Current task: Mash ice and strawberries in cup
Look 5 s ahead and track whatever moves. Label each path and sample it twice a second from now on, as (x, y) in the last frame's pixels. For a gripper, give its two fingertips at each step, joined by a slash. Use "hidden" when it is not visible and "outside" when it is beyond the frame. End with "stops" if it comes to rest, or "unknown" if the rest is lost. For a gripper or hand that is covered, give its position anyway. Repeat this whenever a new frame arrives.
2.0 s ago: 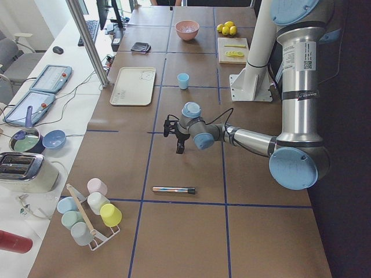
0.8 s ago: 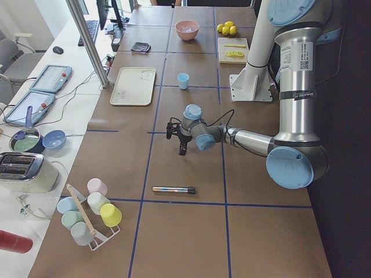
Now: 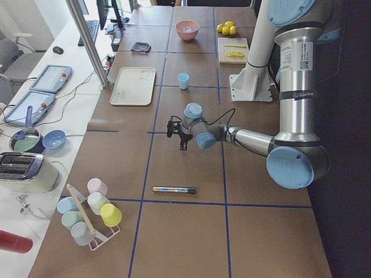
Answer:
robot's left gripper: (182, 149)/(182, 145) (185, 128)/(185, 124) (178, 90)/(178, 86) (175, 76)/(174, 72) (179, 74)/(178, 71) (183, 75)/(182, 71) (183, 75)/(182, 71) (183, 77)/(182, 67) (177, 83)/(177, 73) (170, 105)/(171, 94) (165, 143)/(169, 128)
robot's right gripper: (172, 10)/(172, 5) (173, 8)/(173, 3) (179, 7)/(178, 3) stops

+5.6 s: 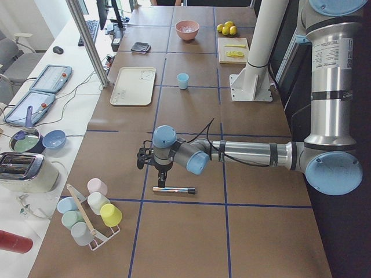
steel muddler with black tip: (174, 190) (174, 190) (174, 190) (174, 190) (174, 190) (174, 190) (174, 189) (175, 187) (163, 167) (149, 145) (148, 110)
robot's left gripper: (162, 185)/(164, 167) (163, 191)/(164, 175) (163, 197)/(164, 181) (163, 198)/(164, 182) (163, 198)/(164, 182) (164, 199)/(165, 182) (163, 195)/(164, 185) (164, 190)/(165, 184) (155, 165)/(156, 159) (138, 142)/(141, 138) (135, 106)/(139, 103)

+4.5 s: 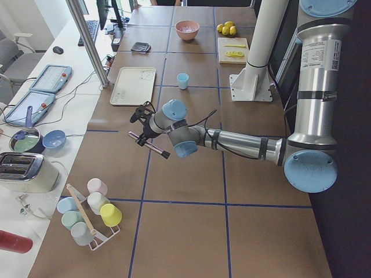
steel muddler with black tip: (149, 145) (147, 109) (154, 82) (161, 66) (166, 62) (172, 57) (173, 58) (174, 60) (175, 61) (176, 63) (176, 65)
robot's left gripper: (137, 141)/(140, 137) (135, 105)/(139, 101) (147, 71)/(151, 68) (157, 57)/(161, 54) (166, 47)/(170, 43) (166, 50)/(169, 47) (168, 53)/(171, 50) (167, 55)/(170, 52) (169, 56)/(172, 53) (169, 57)/(173, 54) (170, 59)/(173, 56)

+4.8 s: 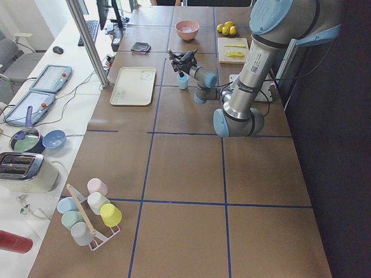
steel muddler with black tip: (176, 64) (177, 66) (177, 68) (178, 69) (177, 65) (176, 61) (172, 53) (172, 56) (175, 70) (176, 89) (177, 119)
robot's left gripper: (170, 58)/(173, 55) (171, 61)/(174, 58) (172, 63)/(175, 60) (173, 64)/(175, 61) (172, 63)/(175, 60) (171, 53)/(174, 50) (167, 44)/(170, 41) (163, 49)/(166, 46) (166, 64)/(168, 60) (165, 88)/(166, 83) (167, 119)/(167, 115)

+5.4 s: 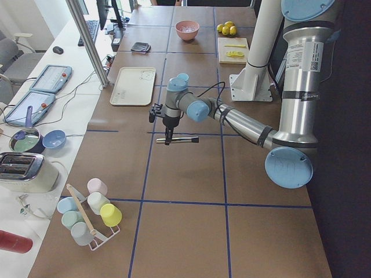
steel muddler with black tip: (177, 140) (179, 158) (181, 176) (180, 183) (180, 187) stops
robot's left gripper: (167, 144)/(168, 141) (171, 167)/(171, 163) (171, 182)/(172, 177) (170, 188)/(171, 183) (168, 191)/(169, 184) (165, 192)/(168, 179) (159, 190)/(164, 176) (156, 189)/(162, 172) (167, 201)/(171, 180) (174, 210)/(177, 188) (169, 208)/(172, 186)

